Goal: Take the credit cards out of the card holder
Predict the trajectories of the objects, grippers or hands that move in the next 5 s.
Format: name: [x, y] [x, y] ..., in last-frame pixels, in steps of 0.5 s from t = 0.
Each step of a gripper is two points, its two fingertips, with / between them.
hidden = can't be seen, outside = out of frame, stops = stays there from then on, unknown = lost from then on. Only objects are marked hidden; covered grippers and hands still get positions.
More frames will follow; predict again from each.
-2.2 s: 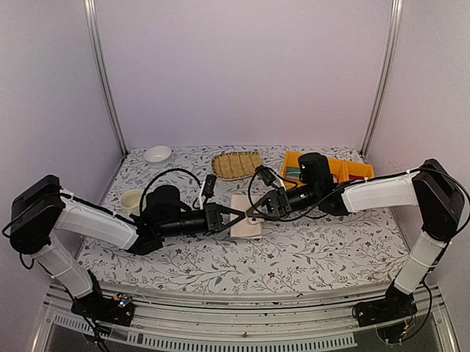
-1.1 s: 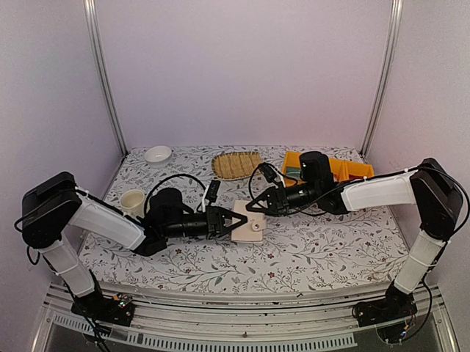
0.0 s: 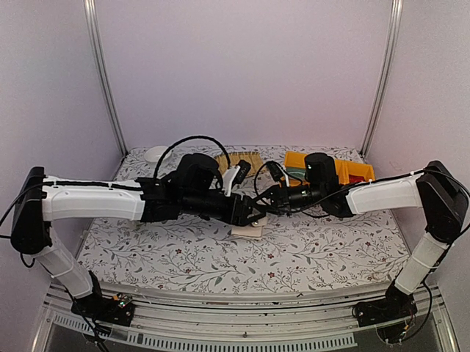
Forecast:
left gripper: [266, 210]/[266, 214] [262, 216]/[261, 219] [261, 218]/[260, 220] [258, 217]/[258, 219] [258, 215]/[258, 217] [258, 211]/[258, 213] [258, 212]/[258, 214] [258, 213]/[258, 215] [258, 212]/[258, 214] [261, 207]/[260, 210] [242, 207]/[242, 210]

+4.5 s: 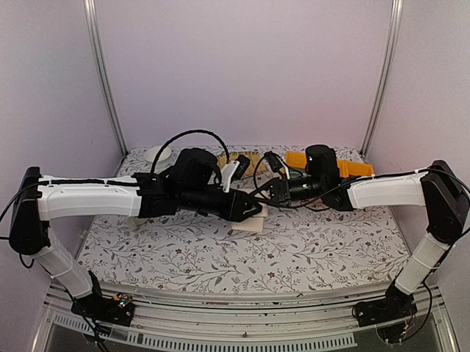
beige card holder: [249, 210] [250, 212] [248, 209] [247, 210] [248, 210] [247, 206] [246, 195] [247, 193] [247, 192] [248, 190] [251, 187]
left gripper: [262, 207]/[261, 210] [243, 207]/[243, 210] [238, 208]/[238, 211] [241, 208]/[241, 210] [243, 210]/[243, 213] [242, 206]/[242, 208] [241, 195]/[241, 197] [242, 193]/[242, 195] [243, 192]/[243, 195] [244, 190]/[244, 192] [247, 187]/[247, 190]
right gripper: [248, 195]/[248, 197] [248, 195]/[248, 197] [246, 193]/[246, 195] [243, 194]/[243, 196] [245, 191]/[246, 194] [252, 185]/[254, 188] [264, 187]/[264, 190] [264, 188]/[266, 196] [258, 193]/[259, 197] [255, 190]/[255, 194] [255, 187]/[256, 191]

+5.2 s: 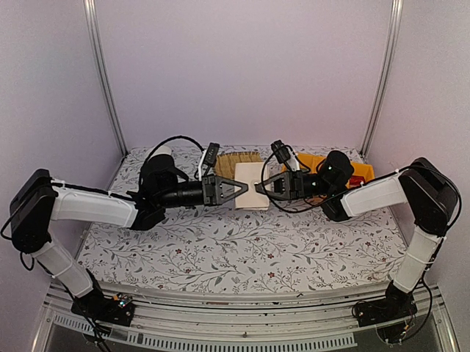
beige card holder: [252, 186] [254, 189] [256, 191] [255, 197] [253, 206] [251, 218] [252, 224] [252, 220] [252, 212] [252, 206] [253, 204]
left gripper: [248, 186]/[248, 188] [251, 189]/[251, 192] [253, 192]/[253, 194] [252, 197]/[252, 199] [250, 205]/[250, 207] [248, 217]/[248, 219] [250, 223]/[250, 225] [250, 219]/[250, 221] [248, 212]/[248, 214] [248, 206]/[248, 208] [248, 204]/[248, 206]
right gripper: [256, 186]/[256, 190] [254, 187]/[254, 190] [254, 187]/[254, 190] [259, 183]/[259, 186] [276, 160]/[276, 162] [265, 182]/[264, 188] [259, 205]/[261, 218] [260, 209]/[262, 220] [262, 208]/[263, 214] [263, 207]/[263, 209] [261, 205]/[261, 207]

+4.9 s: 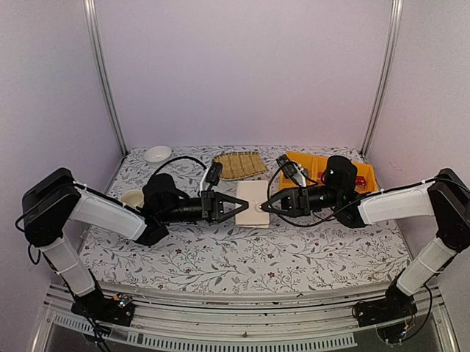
beige card holder: [253, 204] [255, 202] [258, 200] [258, 197] [255, 195] [253, 195] [254, 198] [256, 205] [258, 213] [259, 217] [261, 220]
left gripper: [248, 204]/[248, 206] [251, 202]/[251, 204] [254, 200]/[254, 202] [254, 197]/[254, 200] [256, 200]/[256, 203] [256, 202]/[256, 204] [254, 200]/[254, 202] [256, 207]/[256, 209] [258, 215]/[258, 217] stops
right gripper: [261, 205]/[261, 208] [259, 202]/[259, 204] [260, 199]/[260, 201] [259, 196]/[259, 198] [256, 194]/[256, 197] [254, 195]/[254, 197] [255, 197]/[255, 199] [259, 195]/[259, 198] [263, 194]/[263, 197] [264, 199]/[264, 202] [266, 200]/[266, 203]

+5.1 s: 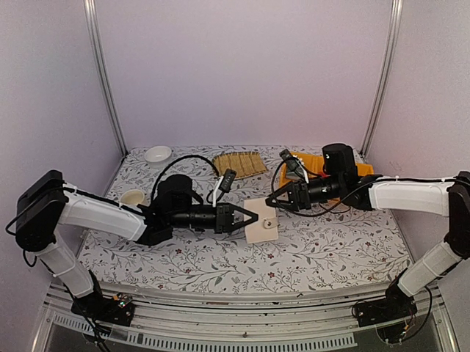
beige card holder: [261, 220] [255, 212] [256, 214] [264, 220] [277, 222] [293, 228] [309, 232] stops
left gripper: [258, 216]/[258, 219] [253, 208]/[253, 210] [249, 205]/[249, 208] [246, 205]/[246, 207] [234, 198]/[234, 201] [235, 201]/[235, 204] [236, 204]/[236, 206] [235, 205]/[235, 207] [225, 203]/[225, 205] [161, 185]/[164, 190] [116, 189]/[123, 195]
right gripper: [266, 200]/[266, 203] [255, 206]/[255, 209] [263, 207]/[263, 210] [281, 206]/[281, 208] [290, 209]/[290, 211] [306, 222]/[306, 224] [322, 233]/[322, 235] [334, 230]/[340, 237] [347, 224]/[357, 237] [362, 206]/[364, 222] [373, 191]/[369, 210]

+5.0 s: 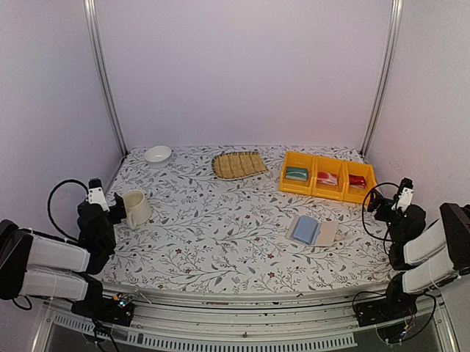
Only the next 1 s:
left gripper: [115, 193]/[122, 198] [118, 195]/[128, 197] [121, 196]/[134, 195]
right gripper: [373, 190]/[369, 210] [367, 186]/[364, 207] [361, 182]/[359, 204]

